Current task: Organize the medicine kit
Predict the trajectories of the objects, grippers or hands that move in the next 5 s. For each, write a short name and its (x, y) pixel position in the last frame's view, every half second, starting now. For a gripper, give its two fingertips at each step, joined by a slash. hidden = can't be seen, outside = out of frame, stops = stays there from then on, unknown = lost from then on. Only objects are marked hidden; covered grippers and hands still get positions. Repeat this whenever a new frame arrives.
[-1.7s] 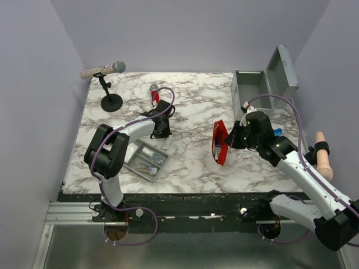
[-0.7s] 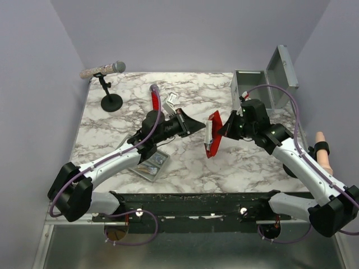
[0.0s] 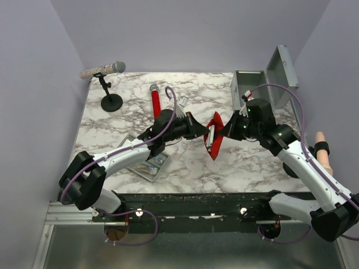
red first aid pouch: (214, 136) (216, 137) (205, 149) (197, 161) (198, 162) (198, 162) (199, 160) (198, 152) (194, 149) (193, 154) (194, 158)
small white packet: (211, 136) (212, 140) (206, 155) (203, 170) (204, 171) (204, 171) (205, 170) hidden hidden hidden hidden
robot's left gripper: (209, 130)/(209, 130) (207, 120)/(215, 121) (174, 119)/(183, 122) (190, 126)/(191, 134) (195, 135)/(191, 142) (199, 142)/(199, 145) (198, 144)/(198, 144) (197, 138)/(197, 138) (186, 134)/(186, 134) (180, 142)/(180, 142) (178, 147)/(178, 147)
robot's right gripper: (219, 132)/(219, 132) (220, 134)/(220, 134) (211, 145)/(211, 145) (205, 156)/(205, 156) (205, 158)/(205, 158) (205, 157)/(205, 157) (205, 156)/(207, 153) (221, 132)/(227, 130) (220, 142)/(225, 141) (210, 144)/(214, 144) (202, 155)/(203, 154)

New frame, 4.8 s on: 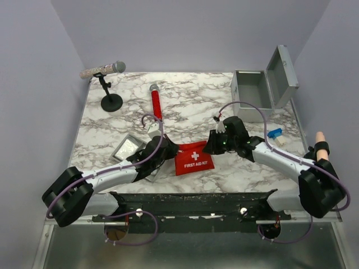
red first aid pouch: (194, 158) (194, 159) (195, 160) (191, 146) (193, 141) (191, 137) (194, 137) (194, 138) (194, 140) (190, 143) (182, 140)
robot's left gripper: (179, 146)/(179, 146) (177, 147)/(178, 146) (180, 146)/(180, 146) (190, 133)/(190, 133) (194, 129)/(194, 129) (194, 125)/(194, 125) (197, 124)/(197, 124) (196, 125)/(196, 125) (193, 126)/(193, 126) (181, 128)/(181, 128) (177, 130)/(177, 130)
robot's right gripper: (203, 151)/(204, 150) (203, 157)/(204, 157) (201, 146)/(205, 145) (197, 140)/(200, 139) (196, 139)/(199, 137) (194, 136)/(198, 135) (194, 135)/(196, 135) (195, 135)/(195, 135) (200, 136)/(200, 136) (207, 136)/(208, 136) (206, 138)/(210, 137)

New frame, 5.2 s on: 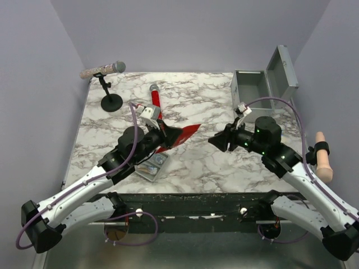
red first aid pouch: (178, 138) (191, 146) (194, 146) (206, 113) (246, 78) (250, 75) (245, 82) (252, 91) (250, 96) (250, 98) (244, 101)
robot's left gripper: (183, 130)/(183, 130) (195, 138)/(195, 138) (197, 140)/(197, 140) (179, 99)/(189, 105) (152, 122)/(165, 117) (152, 129)/(163, 124) (157, 132)/(168, 128) (158, 133)/(169, 129) (159, 134)/(170, 129) (160, 135)/(171, 131) (153, 127)/(164, 123)
robot's right gripper: (209, 139)/(215, 135) (214, 148)/(221, 135) (208, 149)/(212, 141) (217, 125)/(217, 125) (255, 85)/(255, 85) (254, 83)/(254, 83) (248, 91)/(248, 91) (251, 96)/(261, 101) (237, 81)/(249, 83) (232, 95)/(243, 96) (231, 104)/(231, 104)

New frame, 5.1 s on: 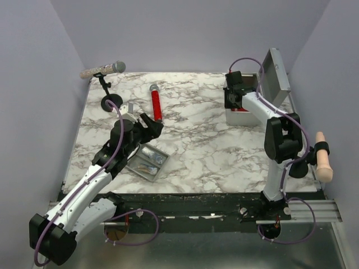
red first aid pouch: (242, 102) (226, 123) (218, 131) stops
grey metal case with lid: (256, 93) (238, 107) (230, 115) stops
grey divided tray with supplies: (141, 157) (141, 157) (141, 157) (141, 157) (141, 158) (143, 150) (162, 131) (201, 115) (218, 112) (218, 116) (219, 121)
robot's left gripper: (150, 129)/(162, 125) (134, 147)/(147, 136) (135, 159)/(144, 149) (135, 160)/(140, 154) (139, 156)/(139, 156) (139, 146)/(139, 146) (166, 124)/(166, 124) (203, 109)/(203, 109) (215, 106)/(215, 106) (214, 112)/(214, 112) (216, 116)/(216, 116)
robot's right gripper: (229, 107)/(229, 107) (213, 127)/(213, 127) (208, 141)/(211, 140) (211, 135)/(218, 133) (215, 135)/(222, 133) (222, 132)/(229, 130) (229, 129)/(237, 127) (236, 128)/(244, 127) (236, 131)/(244, 130) (236, 134)/(243, 133) (234, 136)/(242, 135)

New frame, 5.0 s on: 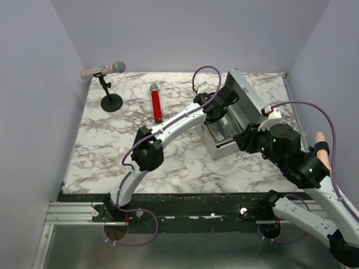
grey divided tray with supplies: (219, 121) (219, 123) (219, 124) (218, 125) (219, 125) (219, 125) (219, 125) (219, 125) (220, 123) (221, 117) (222, 113)
robot's left gripper: (216, 116)/(216, 116) (217, 117)/(217, 117) (219, 119)/(219, 119) (215, 120)/(222, 116) (190, 119)/(198, 114) (163, 137)/(171, 133) (158, 137)/(166, 132) (161, 138)/(168, 133) stops
robot's right gripper: (234, 136)/(242, 135) (233, 137)/(240, 136) (233, 138)/(240, 137) (232, 138)/(239, 138) (225, 131)/(232, 131) (214, 124)/(217, 123) (215, 118)/(220, 117) (216, 123)/(221, 122) (218, 123)/(218, 123) (222, 114)/(222, 114) (221, 103)/(221, 103)

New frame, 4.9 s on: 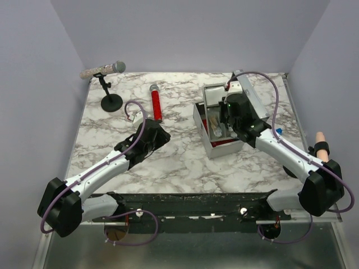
grey divided tray with supplies: (222, 112) (220, 116) (218, 123) (225, 124) (228, 117) (225, 119) (222, 121) stops
robot's right gripper: (222, 109)/(222, 109) (214, 100)/(214, 100) (214, 121)/(214, 121) (226, 122)/(226, 122) (226, 115)/(226, 115) (221, 115)/(221, 115) (218, 118)/(218, 118) (217, 120)/(217, 120) (218, 120)/(218, 120) (218, 120)/(218, 120) (217, 113)/(223, 112)

